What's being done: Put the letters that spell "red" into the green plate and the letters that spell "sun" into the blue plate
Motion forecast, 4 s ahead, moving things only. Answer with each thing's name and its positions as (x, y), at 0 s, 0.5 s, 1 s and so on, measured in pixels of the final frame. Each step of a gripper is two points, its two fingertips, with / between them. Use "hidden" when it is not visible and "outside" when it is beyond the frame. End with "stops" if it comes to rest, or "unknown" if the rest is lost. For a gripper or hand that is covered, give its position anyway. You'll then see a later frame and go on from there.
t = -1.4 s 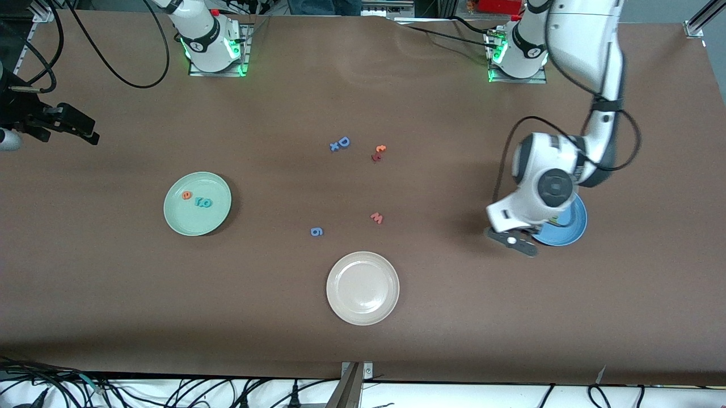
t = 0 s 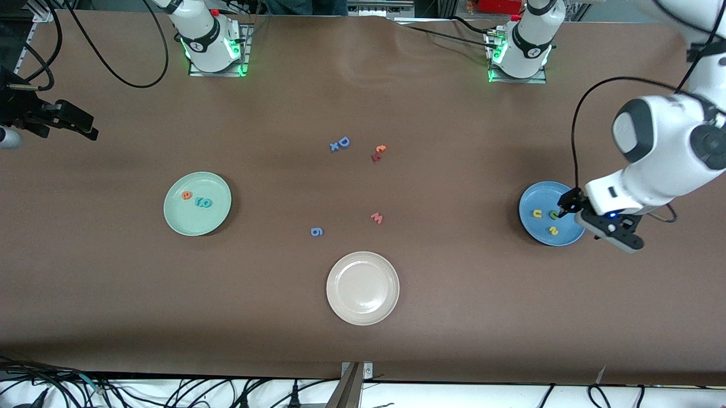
robot's left gripper: (562, 214)/(595, 233) (573, 228)/(616, 248) (585, 184)/(630, 192) (579, 170)/(626, 171) (581, 158)/(627, 160) (610, 163)/(656, 165) (616, 165)/(663, 166) (630, 168)/(678, 171) (634, 170)/(681, 173)

